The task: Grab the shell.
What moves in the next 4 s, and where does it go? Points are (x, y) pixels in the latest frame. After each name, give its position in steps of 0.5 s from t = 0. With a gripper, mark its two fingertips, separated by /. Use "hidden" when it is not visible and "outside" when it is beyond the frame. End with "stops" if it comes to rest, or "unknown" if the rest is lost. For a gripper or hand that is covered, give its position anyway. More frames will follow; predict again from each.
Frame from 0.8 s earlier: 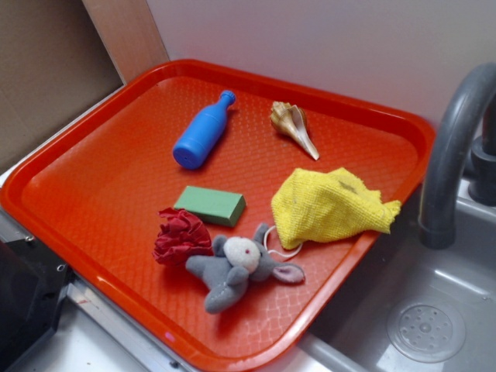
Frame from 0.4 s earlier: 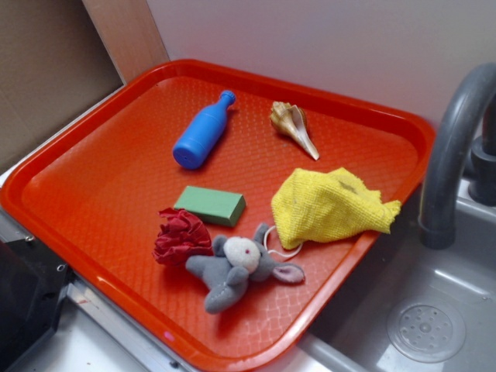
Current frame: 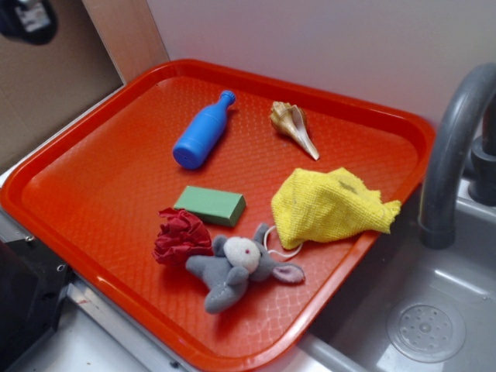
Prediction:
tan spiral seashell: (292, 126) (292, 126) (292, 126) (292, 126) (292, 126) (276, 128) (258, 102) (225, 60) (159, 14)
robot's right gripper: (3, 23)/(44, 30) (131, 44)/(202, 28) (224, 87)/(296, 70) (252, 108)/(316, 94) (270, 127)/(329, 115) (263, 143)/(304, 137) (270, 121)/(293, 123) (205, 63)/(222, 69) outside

